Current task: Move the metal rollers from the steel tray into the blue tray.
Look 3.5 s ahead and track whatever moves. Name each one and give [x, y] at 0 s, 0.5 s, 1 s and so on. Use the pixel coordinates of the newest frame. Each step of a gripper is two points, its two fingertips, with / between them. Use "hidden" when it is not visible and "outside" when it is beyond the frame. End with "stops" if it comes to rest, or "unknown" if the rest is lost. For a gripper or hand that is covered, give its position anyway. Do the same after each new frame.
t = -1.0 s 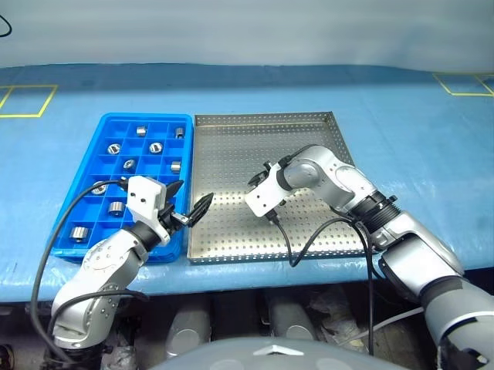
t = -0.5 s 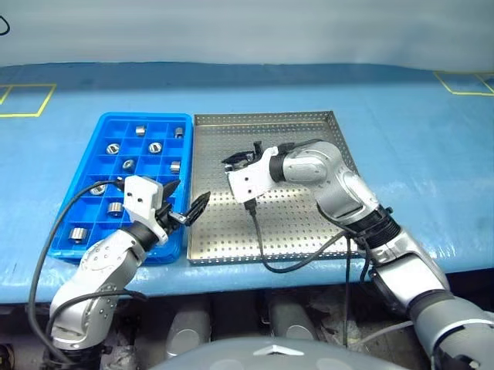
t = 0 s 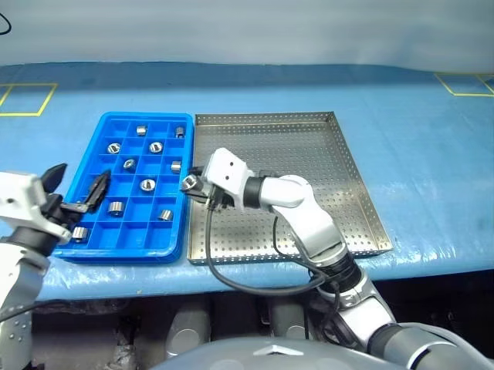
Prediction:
metal roller: [190, 183] [140, 219] [141, 222] [144, 225] [146, 228] hidden hidden hidden
left gripper: [66, 163]/[109, 170] [52, 191]/[94, 196] [55, 210]/[99, 210] [89, 194]/[129, 199] [123, 179]/[160, 189] [167, 169]/[201, 183] [178, 163]/[210, 178] [185, 160]/[215, 176]
right gripper: [189, 170]/[181, 190] [138, 205]/[132, 228] [140, 208]/[134, 230] [151, 189]/[141, 219] [162, 171]/[149, 207] [216, 146]/[197, 181] [265, 150]/[241, 178] [293, 153]/[267, 176]

